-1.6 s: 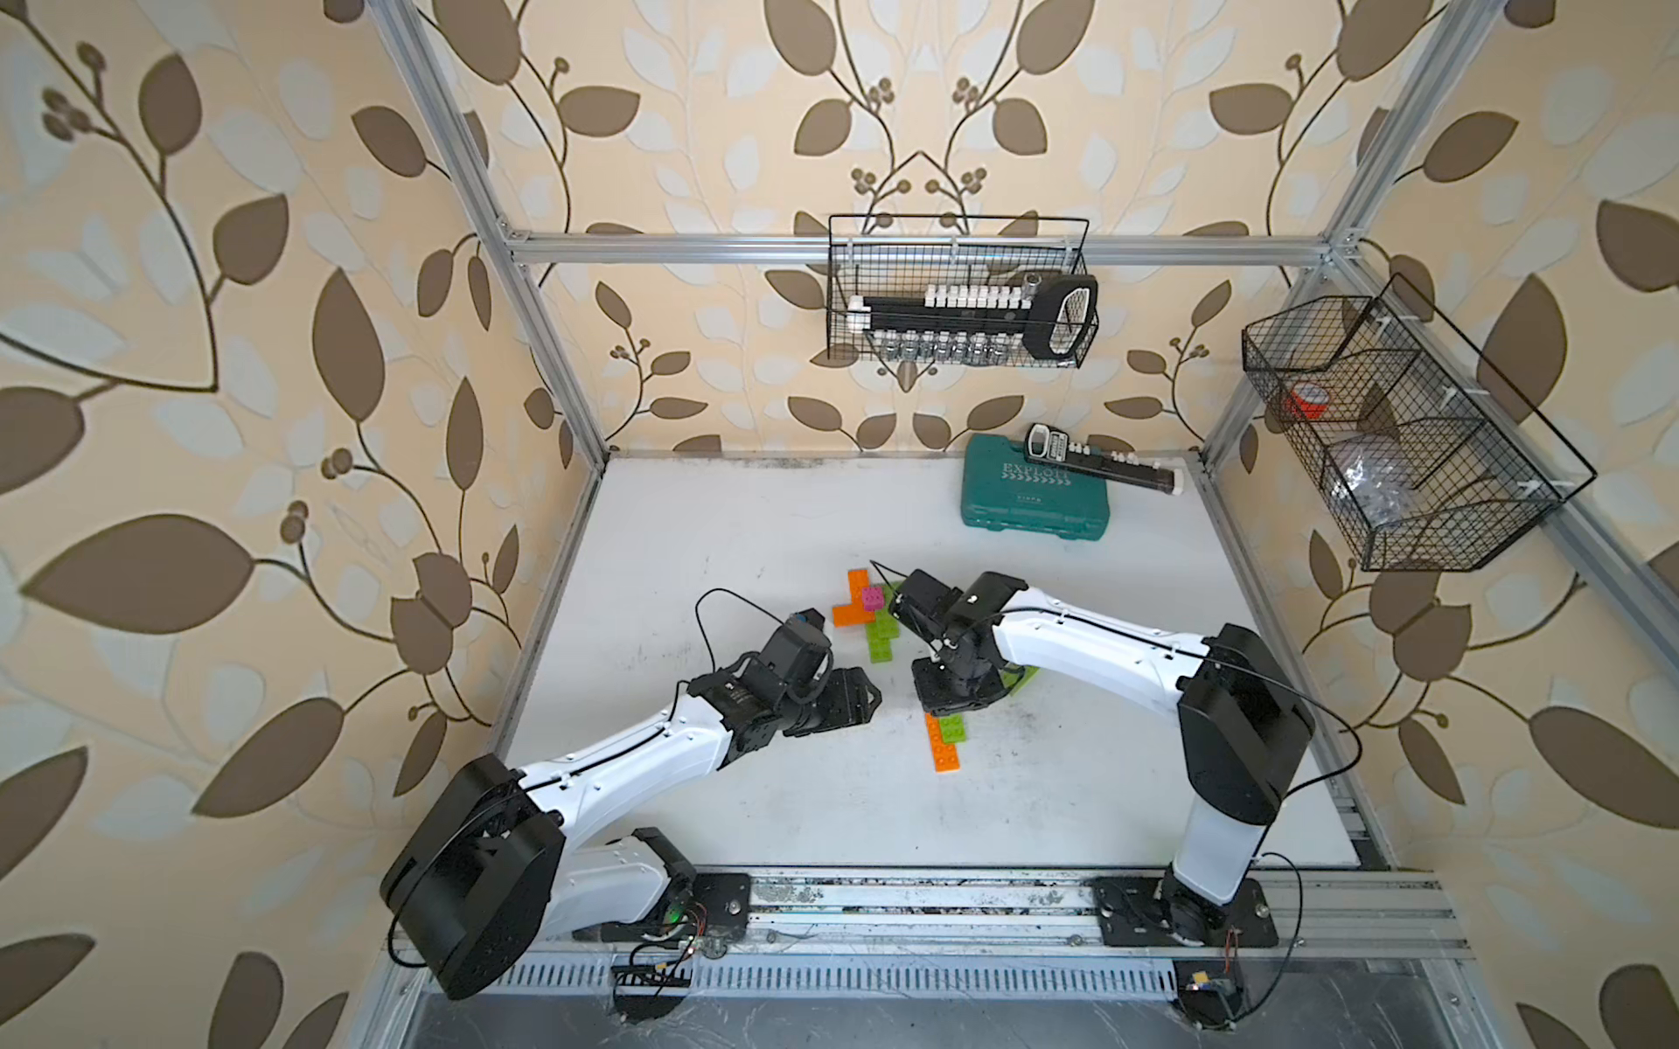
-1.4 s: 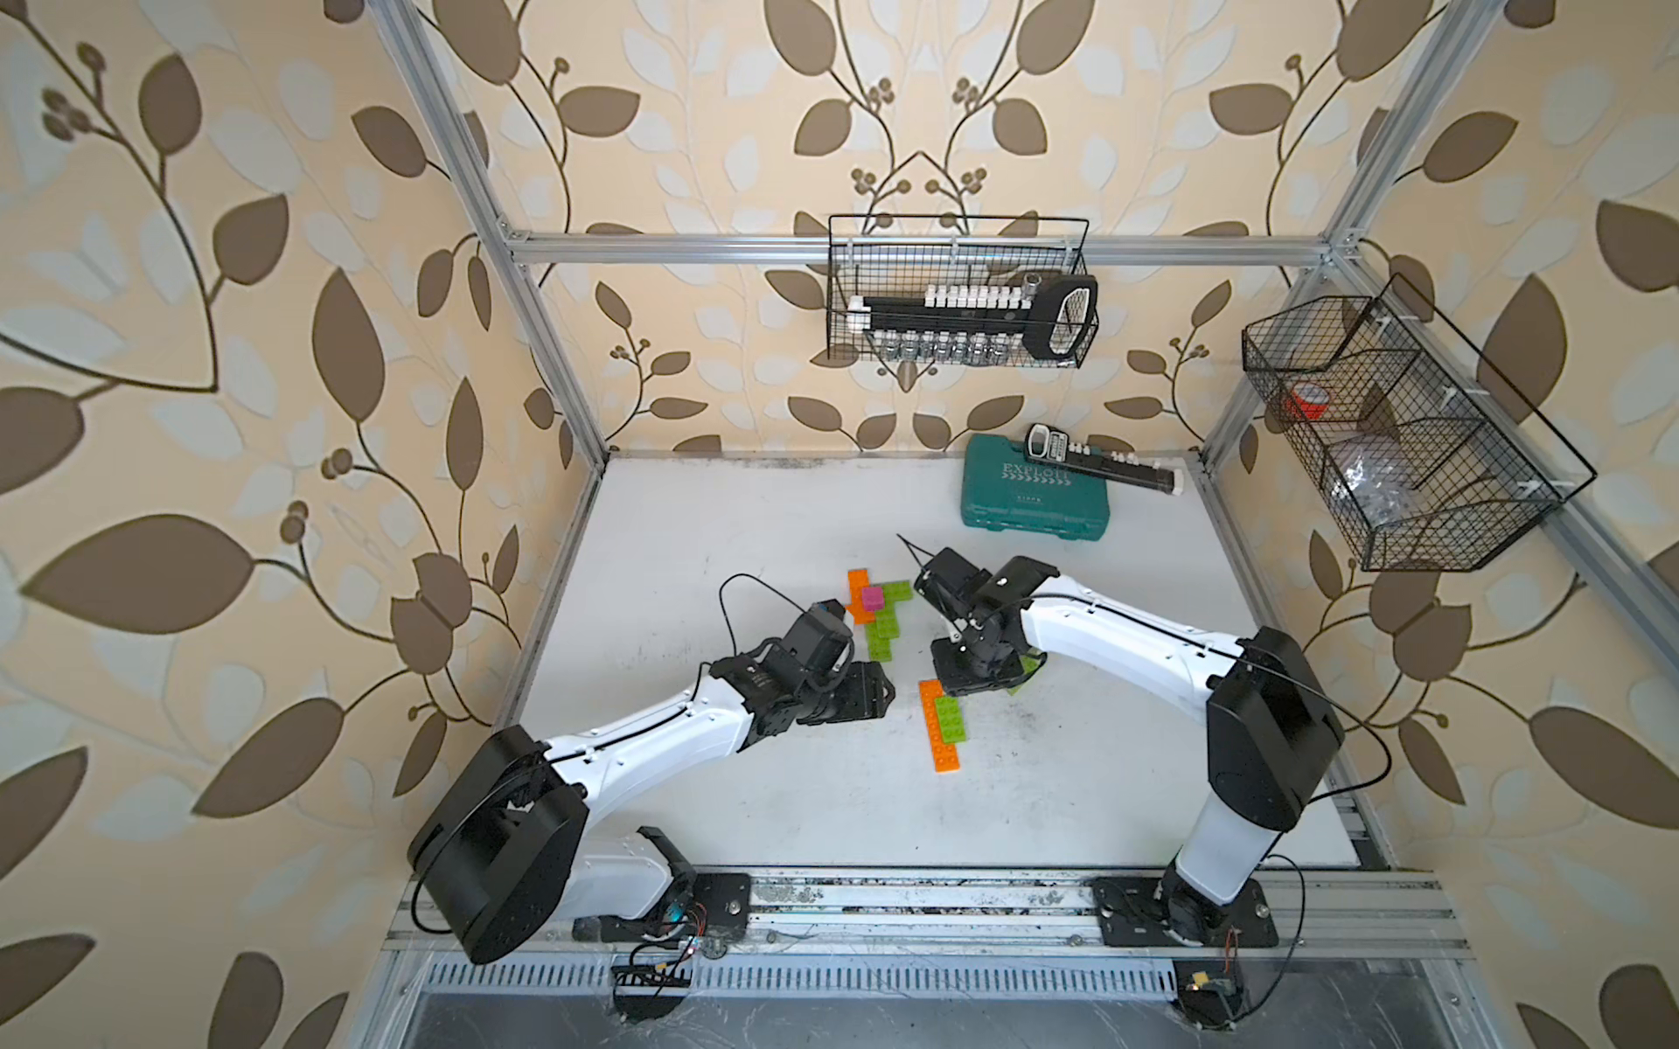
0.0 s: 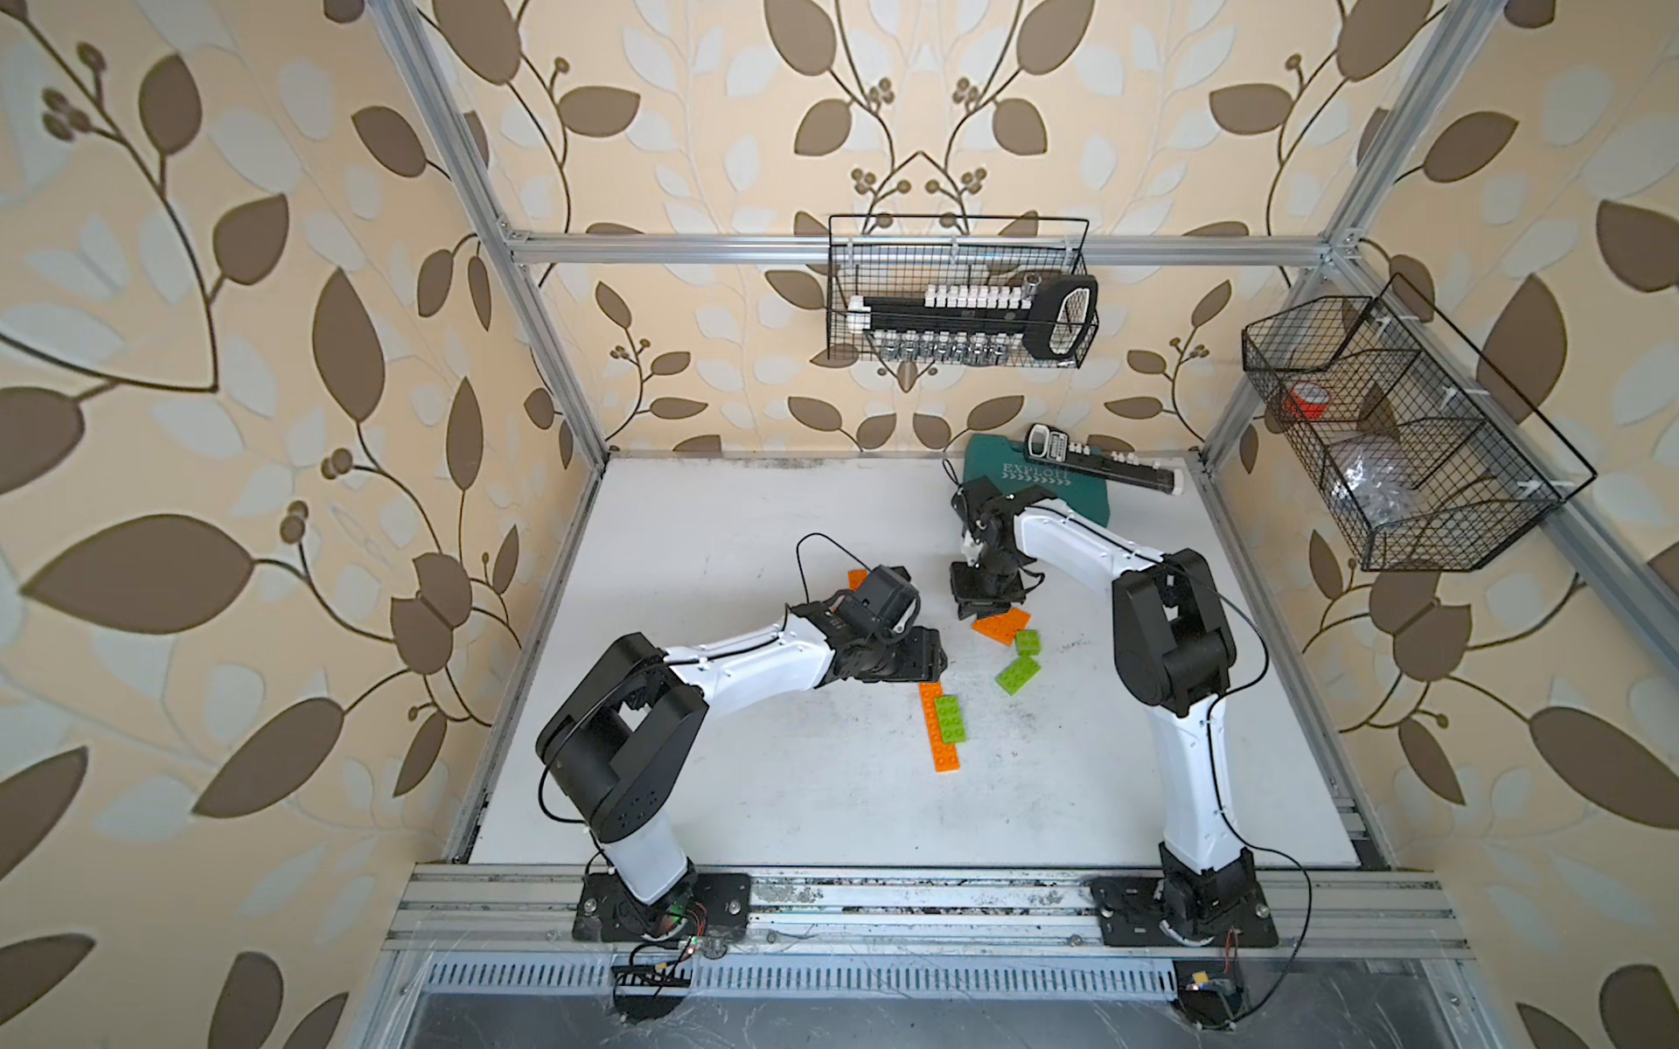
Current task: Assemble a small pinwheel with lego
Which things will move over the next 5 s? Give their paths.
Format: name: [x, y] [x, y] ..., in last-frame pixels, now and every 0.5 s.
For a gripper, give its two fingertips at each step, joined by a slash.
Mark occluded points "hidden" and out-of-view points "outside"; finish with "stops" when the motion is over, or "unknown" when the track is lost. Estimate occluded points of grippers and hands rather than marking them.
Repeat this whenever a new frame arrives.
orange lego brick: [997, 629] [996, 635] [995, 641] [994, 646] [994, 647] [994, 648] [994, 648] [992, 661] [960, 677] [955, 684] [952, 690]
robot's left gripper: [904, 664]/[945, 663] [893, 673]/[935, 672] [886, 679]/[928, 675] [884, 644]/[919, 631] [884, 644]/[919, 632] [885, 646]/[920, 633] [885, 647]/[920, 634] [888, 676]/[929, 673] [869, 695]/[911, 692] stops
robot's right gripper: [962, 616]/[975, 616] [956, 641]/[971, 641] [973, 644]/[984, 644] [975, 654]/[985, 654] [974, 650]/[983, 650] [978, 651]/[984, 651] [979, 650]/[982, 650] [973, 660]/[976, 660] [943, 679]/[946, 679] [939, 690]/[942, 690] [935, 695]/[939, 694]

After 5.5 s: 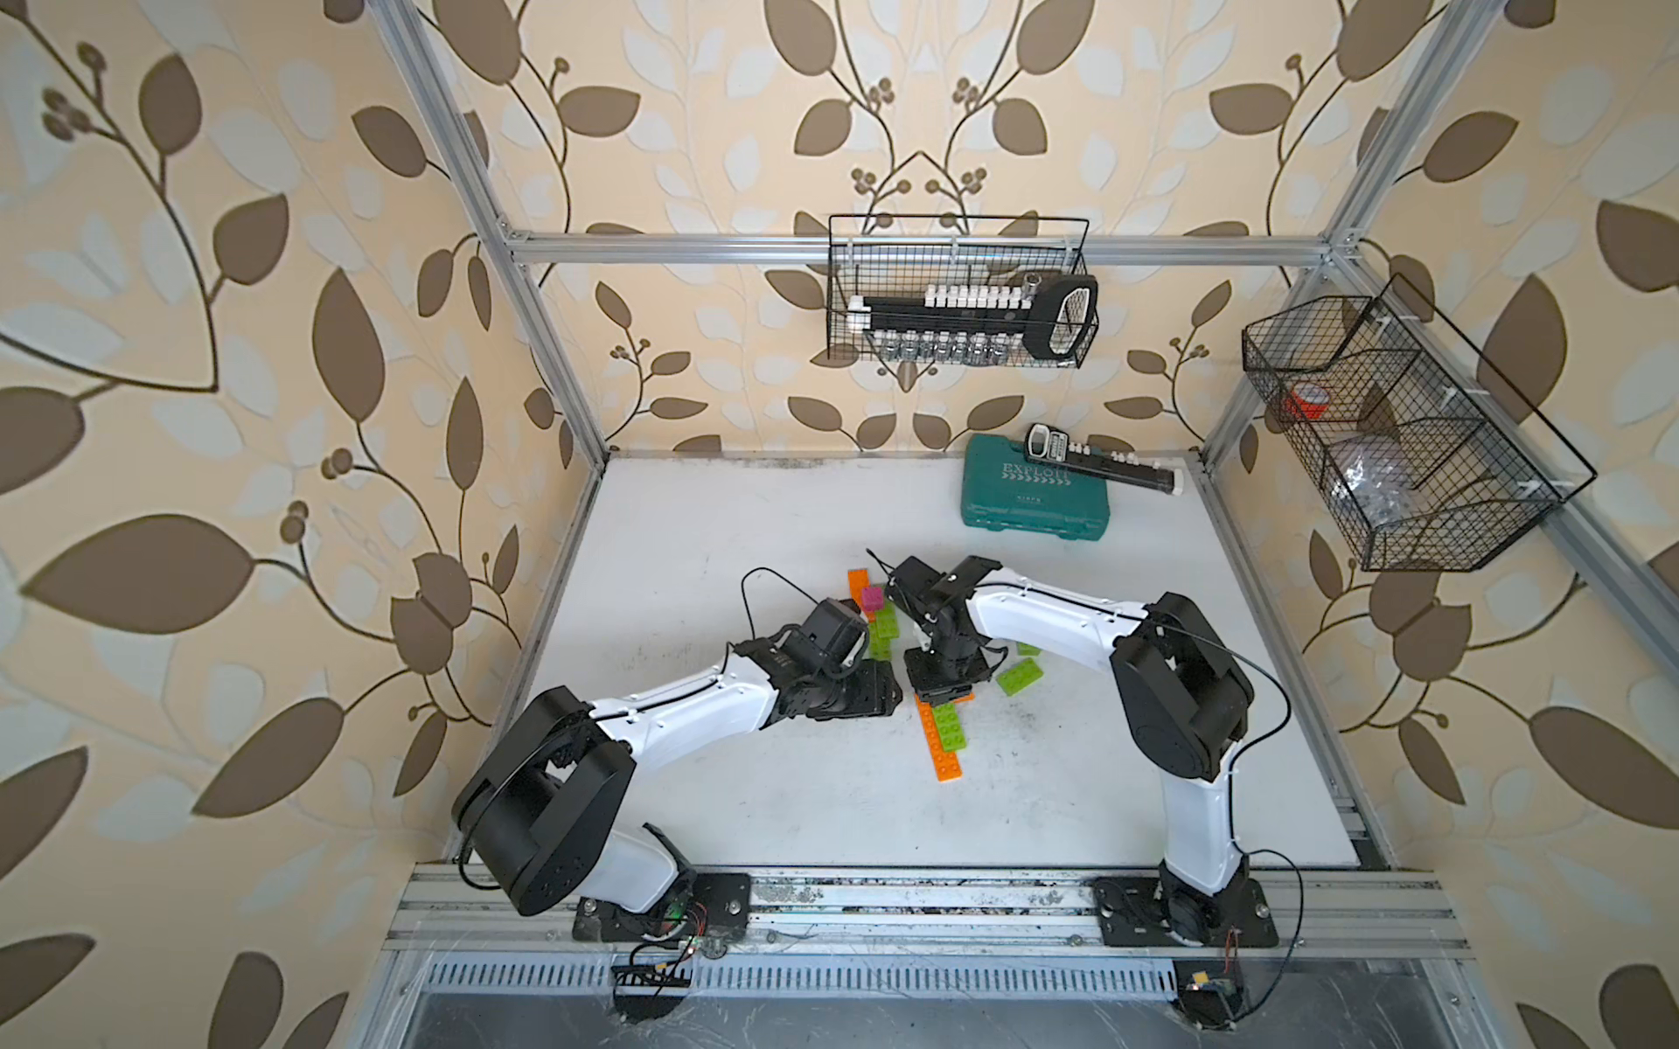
robot's left gripper: [858, 700]/[900, 696] [851, 704]/[894, 699] [851, 704]/[893, 699] [850, 704]/[892, 698] [862, 687]/[905, 685] [915, 683]/[958, 689] [913, 683]/[957, 689] [879, 673]/[922, 674] [878, 709]/[922, 714] [933, 700]/[977, 712] [931, 702]/[976, 714]
robot's right gripper: [935, 704]/[939, 703] [939, 713]/[943, 712] [937, 712]/[944, 710] [935, 711]/[947, 708] [968, 676]/[981, 675] [1014, 665]/[1033, 666] [1004, 659]/[1049, 662] [1006, 673]/[1054, 675] [1020, 699]/[1067, 702] [1018, 685]/[1052, 688] [1002, 692]/[1038, 697]

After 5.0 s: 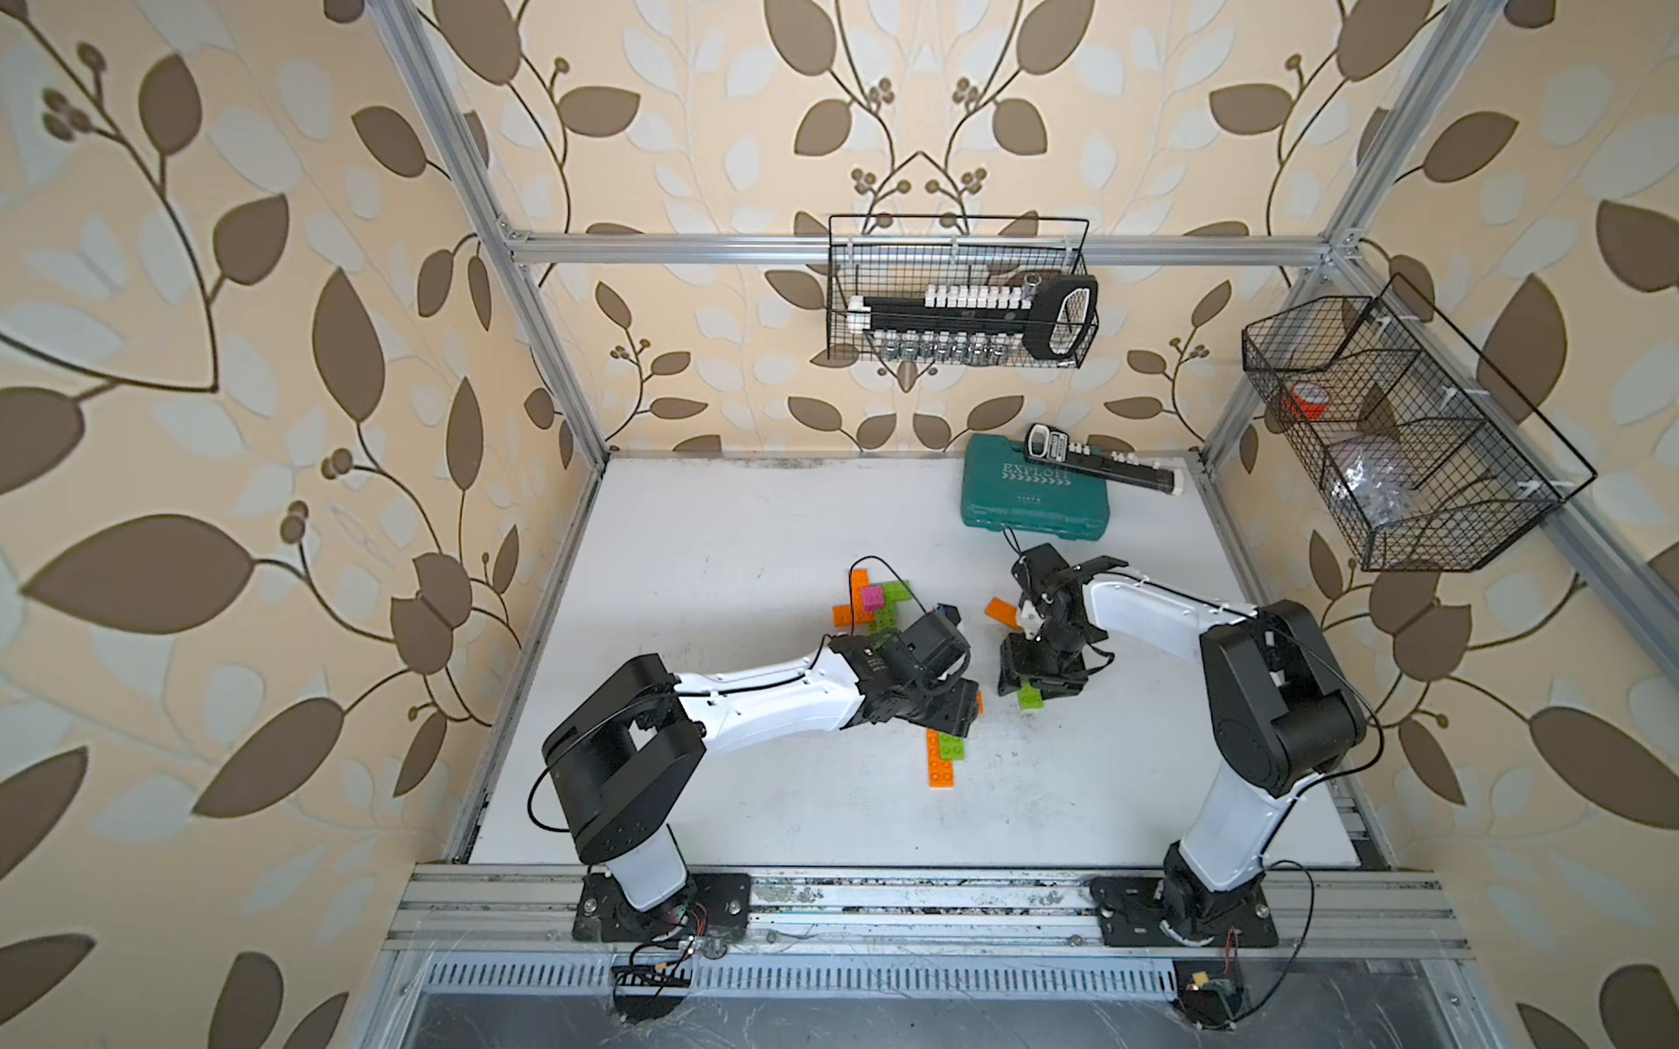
long green lego brick: [1028, 687] [1028, 687] [1028, 687] [1028, 687] [1028, 687] [1028, 687] [1025, 689] [1019, 689] [1009, 682] [958, 687] [921, 696]
robot's left gripper: [931, 702]/[976, 714] [903, 699]/[945, 699] [892, 680]/[929, 670] [893, 682]/[929, 672] [887, 697]/[925, 692] [909, 737]/[935, 743] [900, 743]/[916, 747] [900, 753]/[916, 758] [919, 757]/[935, 763] [861, 720]/[881, 721] [831, 705]/[853, 701]
robot's right gripper: [1002, 692]/[1038, 697] [1025, 688]/[1049, 691] [1028, 699]/[1041, 700] [1032, 700]/[1040, 700] [1033, 699]/[1037, 699] [1033, 699]/[1036, 699] [1035, 698]/[1037, 698] [1028, 697]/[1030, 697] [1026, 699]/[1028, 699] [967, 687]/[969, 687] [933, 713]/[935, 712]

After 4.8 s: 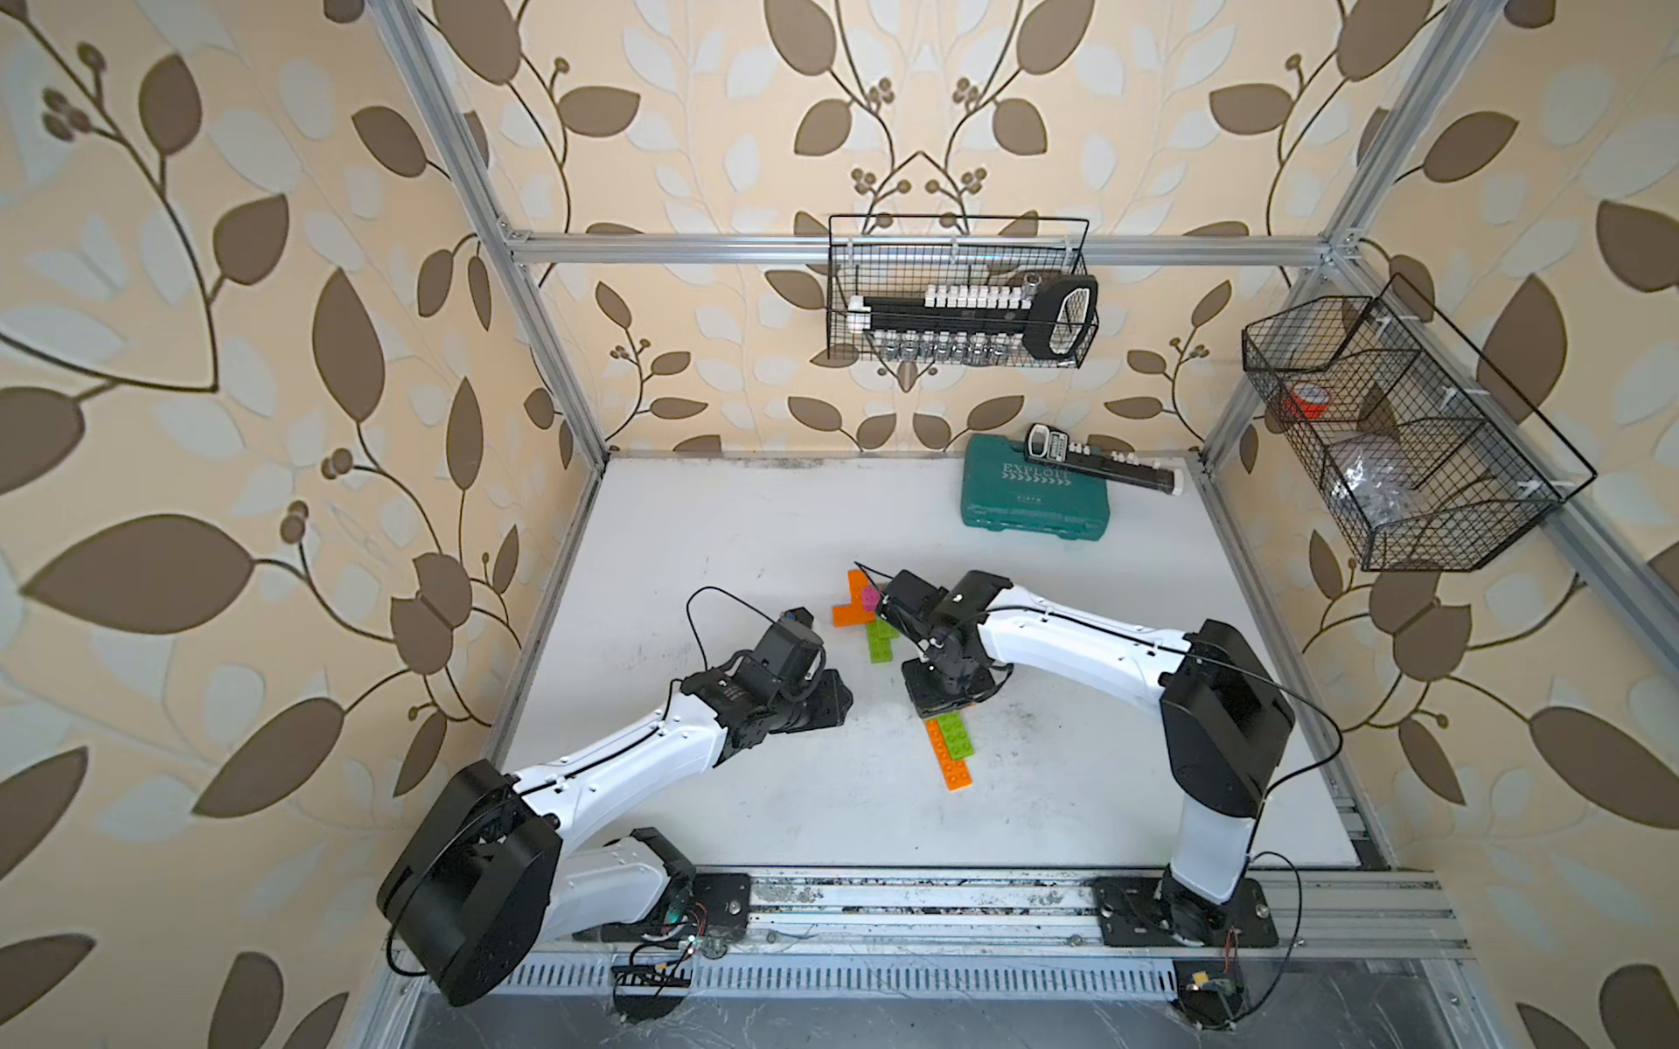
robot's left gripper: [830, 703]/[851, 699] [832, 707]/[853, 703] [832, 707]/[853, 704] [832, 710]/[853, 706] [831, 712]/[853, 708] [832, 709]/[855, 705] [834, 710]/[862, 706] [898, 669]/[929, 671] [928, 636]/[968, 639] [918, 590]/[959, 588] [898, 604]/[939, 599]
robot's right gripper: [937, 707]/[938, 706] [930, 715]/[932, 714] [930, 710]/[931, 709] [929, 708]/[930, 707] [929, 708]/[930, 708] [926, 708]/[932, 706] [925, 699]/[936, 696] [984, 632]/[1011, 633] [982, 599]/[1038, 611] [993, 582]/[1052, 603] [982, 590]/[1038, 612]

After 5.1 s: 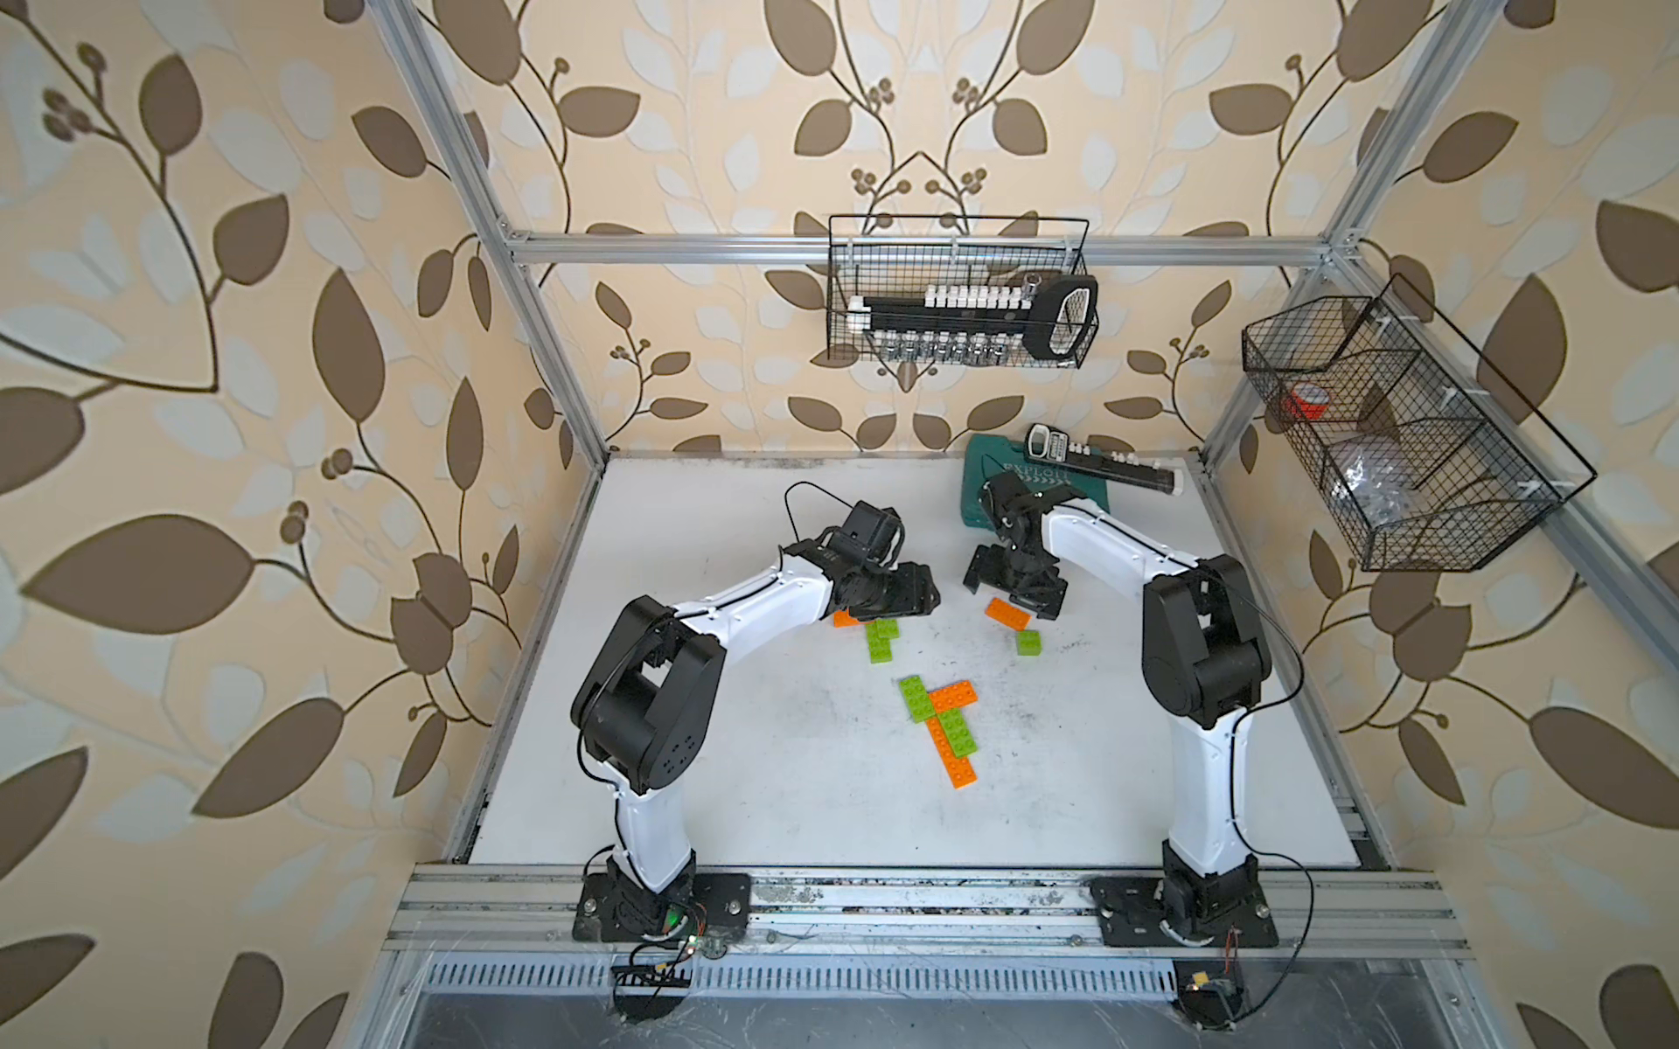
orange lego brick: [1007, 614] [1007, 614] [1005, 614] [1008, 615] [1012, 616] [1013, 616] [1013, 616] [1013, 616] [1017, 612] [1026, 614] [995, 676]
robot's left gripper: [899, 604]/[939, 599] [898, 613]/[935, 608] [902, 615]/[938, 612] [895, 628]/[932, 624] [875, 644]/[914, 641] [880, 671]/[921, 674] [853, 648]/[893, 643] [877, 615]/[917, 612] [884, 625]/[925, 625] [866, 625]/[908, 626] [842, 705]/[888, 705]
robot's right gripper: [979, 591]/[1035, 614] [981, 599]/[1025, 619] [986, 607]/[1025, 625] [989, 610]/[1025, 625] [994, 611]/[1032, 624] [1010, 612]/[1056, 625] [988, 610]/[1037, 624] [994, 608]/[1036, 620] [998, 610]/[1031, 619] [1012, 594]/[1046, 605] [965, 674]/[1003, 676]

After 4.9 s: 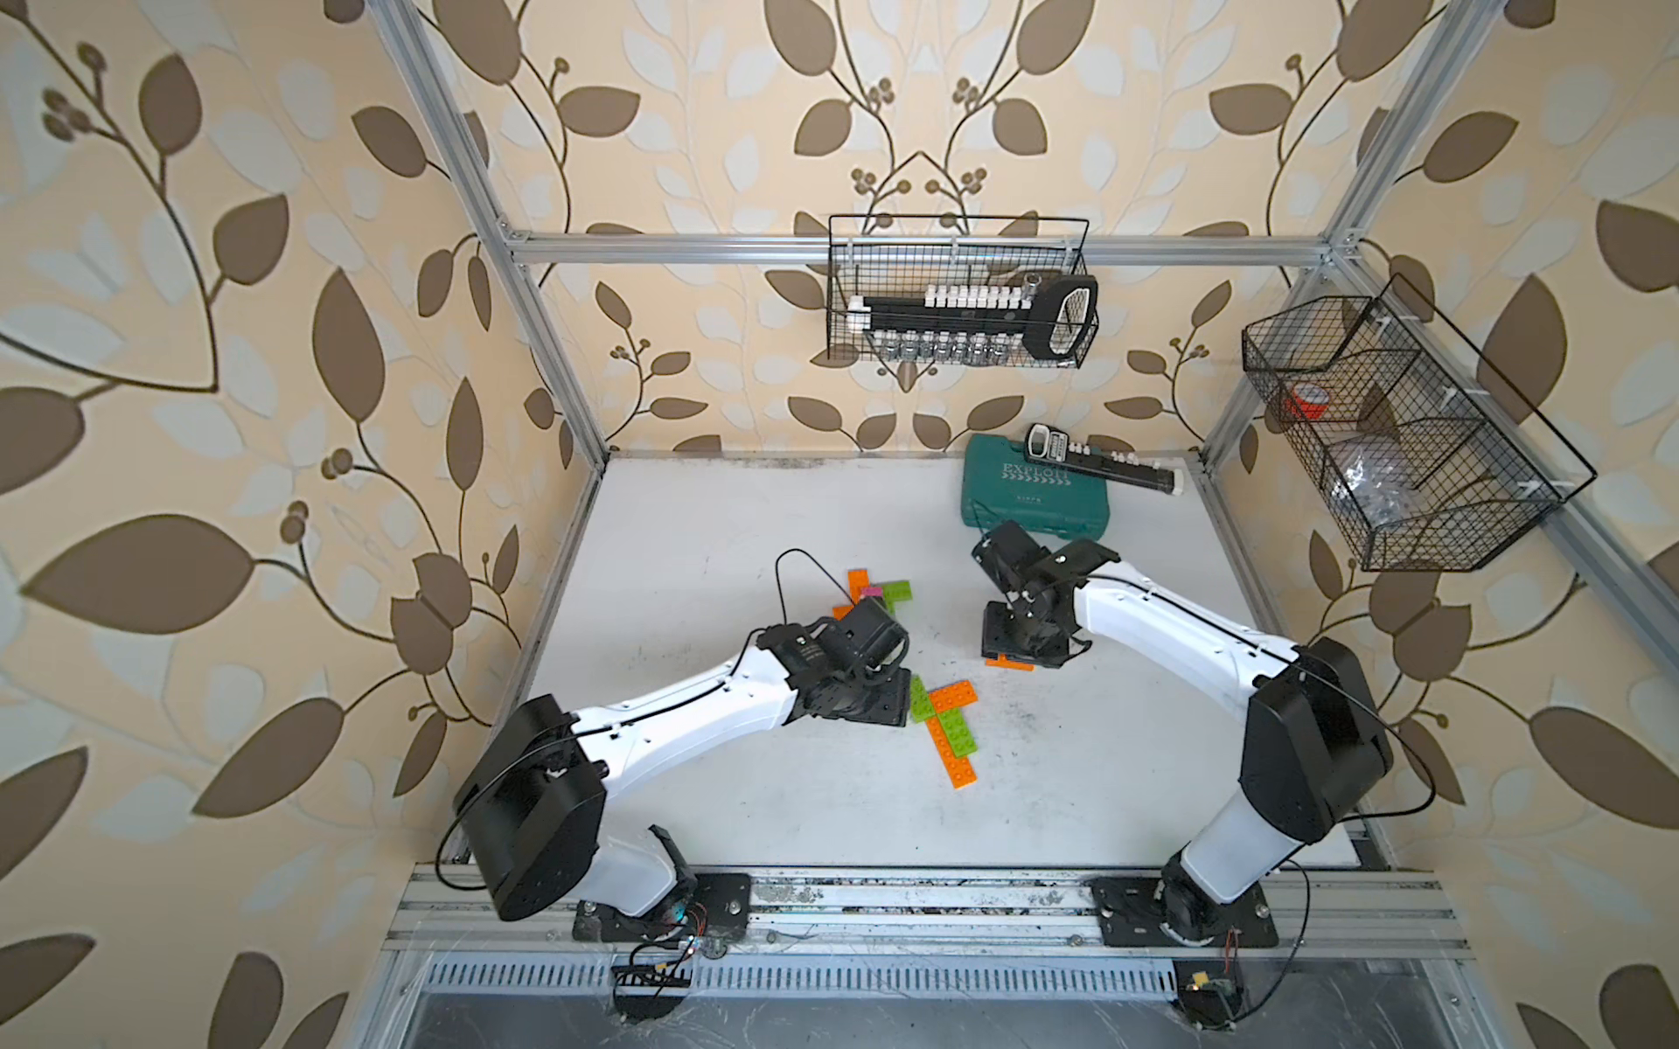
orange lego brick: [1010, 661] [937, 736] [896, 779] [893, 780] [892, 779] [894, 779] [898, 781] [900, 782] [897, 779] [897, 779] [907, 747]
robot's left gripper: [859, 699]/[904, 702] [774, 712]/[814, 694] [774, 734]/[810, 711] [819, 762]/[856, 750] [826, 765]/[860, 751] [829, 764]/[863, 750] [828, 763]/[863, 750] [827, 759]/[862, 746] [825, 762]/[860, 748] [818, 752]/[855, 742] [827, 744]/[866, 739]
robot's right gripper: [989, 653]/[1026, 659] [888, 755]/[927, 749] [871, 778]/[918, 768] [882, 765]/[915, 758] [909, 774]/[922, 771] [913, 777]/[923, 776] [919, 776]/[926, 775] [919, 777]/[924, 775] [918, 778]/[923, 777] [918, 778]/[921, 777] [931, 745]/[934, 743]

